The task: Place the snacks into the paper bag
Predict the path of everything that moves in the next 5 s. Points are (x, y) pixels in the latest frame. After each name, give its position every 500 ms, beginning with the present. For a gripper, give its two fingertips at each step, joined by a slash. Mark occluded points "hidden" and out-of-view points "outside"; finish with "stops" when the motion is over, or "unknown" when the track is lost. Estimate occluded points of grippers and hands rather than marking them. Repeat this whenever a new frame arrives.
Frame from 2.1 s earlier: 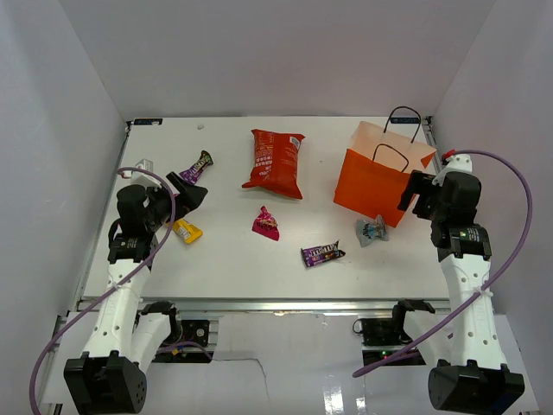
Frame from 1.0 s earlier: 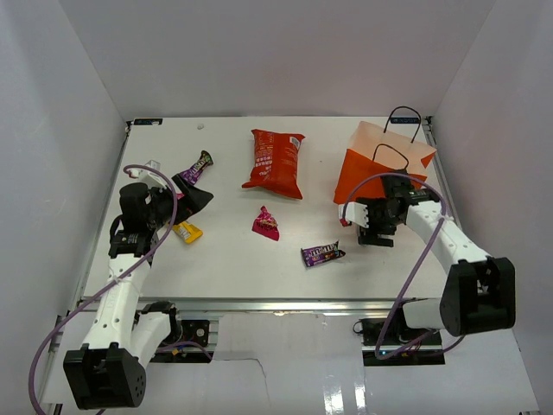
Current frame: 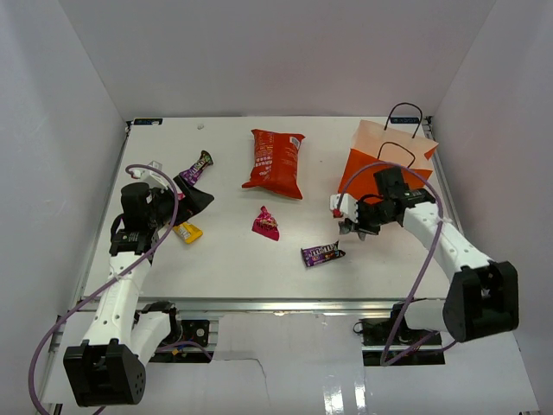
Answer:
gray-blue snack packet: (353, 227) (361, 132) (399, 118) hidden hidden hidden hidden hidden hidden hidden hidden
large red chip bag: (275, 163) (275, 163) (275, 163) (275, 163) (275, 163) (275, 165) (273, 171) (260, 172) (248, 181) (243, 202) (242, 205)
robot's left gripper: (193, 207)/(212, 197) (194, 208)/(212, 198) (195, 210)/(213, 200) (230, 182)/(250, 172) (248, 137)/(267, 131) (256, 139)/(271, 133) (264, 146)/(265, 145) (262, 134)/(262, 134) (253, 163)/(253, 163) (248, 178)/(248, 178) (248, 180)/(248, 180)
robot's right gripper: (351, 229)/(351, 227) (368, 110)/(369, 109) (396, 122)/(400, 120) (402, 127)/(428, 112) (383, 173)/(402, 155) (380, 180)/(398, 160) (377, 182)/(393, 159) (336, 191)/(344, 162) (285, 170)/(295, 145) (261, 192)/(263, 171) (257, 193)/(262, 171)

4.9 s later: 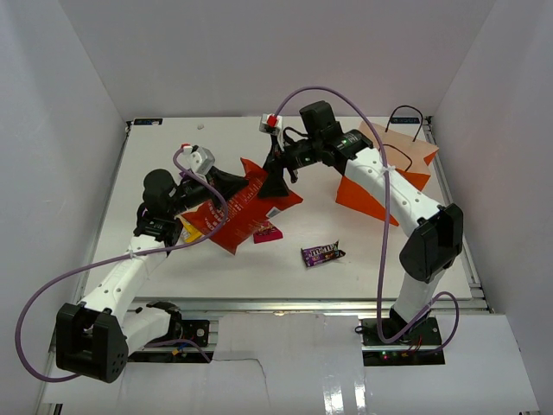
large red chip bag: (242, 205) (242, 204) (241, 202) (277, 160) (357, 85) (420, 83) (435, 107) (441, 126) (440, 149) (423, 154) (406, 155)
robot's left gripper: (248, 181)/(248, 181) (248, 181)/(248, 181) (248, 181)/(248, 181) (226, 153)/(240, 169) (218, 161)/(234, 177) (223, 173)/(238, 187) (223, 187)/(237, 202) (225, 192)/(239, 207) (229, 195)/(241, 210) stops
robot's right gripper: (257, 195)/(260, 174) (257, 194)/(260, 173) (258, 190)/(258, 184) (283, 151)/(284, 146) (392, 83)/(396, 76) (455, 91)/(461, 85) (463, 110)/(469, 105) (463, 125)/(470, 121) (458, 149)/(464, 144) (435, 151)/(440, 146) (422, 151)/(428, 144)

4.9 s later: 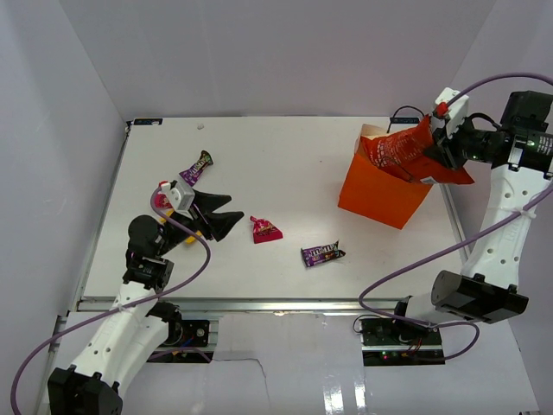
large red chip bag: (410, 154) (389, 159) stops
purple candy packet: (322, 254) (322, 254) (322, 254) (322, 254) (324, 255) (330, 167) (385, 120) hidden hidden hidden hidden
pink triangular snack packet: (265, 230) (265, 230) (265, 230) (265, 230) (265, 230) (265, 230) (265, 230) (266, 230) (267, 228) (297, 165) (363, 117)
robot's left gripper: (231, 196)/(243, 211) (233, 195)/(248, 207) (215, 195)/(234, 189) (211, 231)/(226, 216) (223, 236)/(236, 222) (237, 235)/(251, 225) (247, 235)/(263, 228) (254, 231)/(264, 227) (261, 226)/(262, 226) (284, 175)/(285, 175) (356, 115)/(356, 115)
robot's right gripper: (424, 151)/(428, 146) (409, 116)/(430, 94) (301, 216)/(298, 187) (327, 260)/(322, 239) (321, 258)/(320, 253) (317, 181)/(317, 179) (389, 104)/(390, 103) (397, 141)/(408, 134) (404, 135)/(423, 124) (418, 132)/(439, 122) (419, 138)/(441, 127)

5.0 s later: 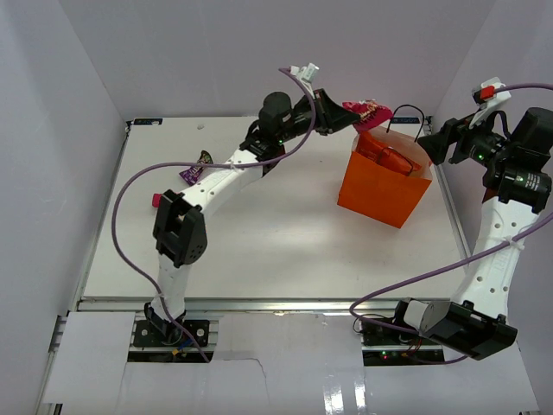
pink triangular snack packet: (367, 114) (388, 133) (386, 152) hidden hidden hidden hidden hidden hidden hidden hidden
yellow snack packet: hidden (181, 227) (181, 227) (181, 227) (182, 226) (188, 219) (223, 206) (272, 195) (289, 192) (340, 147) (394, 126)
robot's left gripper: (359, 117)/(360, 117) (381, 134)/(381, 134) (378, 130)/(391, 131) (265, 135)/(281, 133) (172, 232)/(184, 214) (182, 232)/(188, 224) (222, 208)/(225, 206) (281, 206)/(284, 209) (290, 198)/(293, 202) (275, 178)/(290, 192) (252, 197)/(269, 208)
robot's right gripper: (419, 138)/(441, 128) (418, 149)/(440, 139) (417, 147)/(439, 138) (415, 148)/(436, 138) (415, 147)/(436, 137) (411, 158)/(431, 147) (364, 148)/(378, 129) (287, 174)/(300, 160) (284, 179)/(286, 179) (315, 145)/(317, 143) (419, 102)/(424, 99)

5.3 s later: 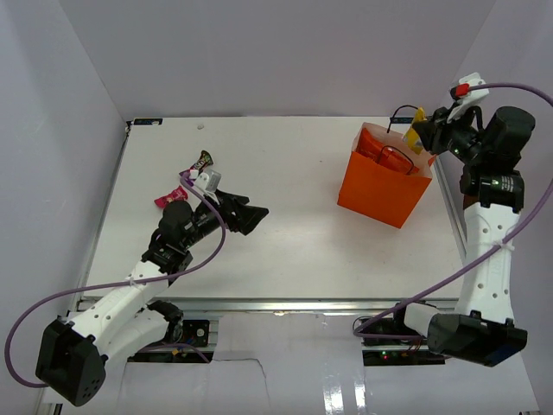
large red chip bag: (387, 160) (387, 160) (387, 160) (387, 160) (387, 160) (386, 160) (370, 170) (360, 177) stops
pink triangular snack packet: hidden hidden hidden hidden hidden (368, 156) (353, 170) (341, 178) stops
yellow snack packet: (416, 131) (418, 150) hidden hidden hidden hidden hidden hidden (374, 183) stops
purple and brown candy packet: (197, 169) (197, 169) (197, 169) (197, 169) (197, 169) (198, 169) (236, 181) (266, 189) (277, 186) (289, 176) (291, 170)
orange paper bag: (386, 174) (386, 174) (386, 174) (386, 174) (386, 174) (386, 175) (372, 184) (361, 191) stops
robot's left gripper: (249, 198)/(267, 209) (245, 205)/(263, 214) (202, 187)/(222, 174) (185, 167)/(208, 164) (188, 170)/(207, 175) (196, 173)/(200, 174) (242, 180)/(244, 182) (270, 205)/(272, 207) (279, 197)/(281, 200) (292, 190)/(294, 193) (292, 182)/(294, 186)
robot's right gripper: (416, 122)/(421, 120) (417, 148)/(422, 146) (416, 129)/(444, 118) (384, 168)/(410, 145) (378, 175)/(400, 152) (372, 180)/(388, 154) (314, 186)/(323, 161) (291, 175)/(304, 152) (316, 168)/(337, 143) (319, 162)/(340, 141) (283, 161)/(300, 142)

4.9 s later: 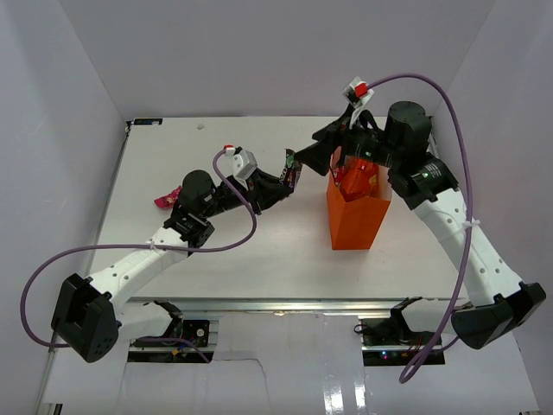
purple and brown candy packet: (291, 171) (290, 168) (295, 161) (339, 138) (342, 160) (339, 169) stops
pink rectangular snack packet: (171, 198) (171, 198) (171, 198) hidden hidden (171, 198) (174, 195) (211, 189) (250, 185) (257, 188) (260, 192)
robot's left gripper: (291, 184)/(293, 187) (291, 180)/(293, 184) (278, 161)/(295, 183) (228, 163)/(255, 167) (185, 197)/(203, 179) (169, 219)/(174, 194) (165, 207)/(165, 199) (187, 187)/(187, 187) (244, 182)/(244, 182) (248, 185)/(248, 185) (249, 191)/(249, 191)
robot's right gripper: (294, 154)/(311, 136) (280, 160)/(288, 152) (290, 149)/(291, 147) (360, 98)/(363, 96) (340, 139)/(358, 129) (347, 134)/(375, 109) (351, 147)/(377, 123) (338, 189)/(345, 149) (269, 242)/(255, 206) (263, 227)/(258, 197) (259, 205)/(258, 197)

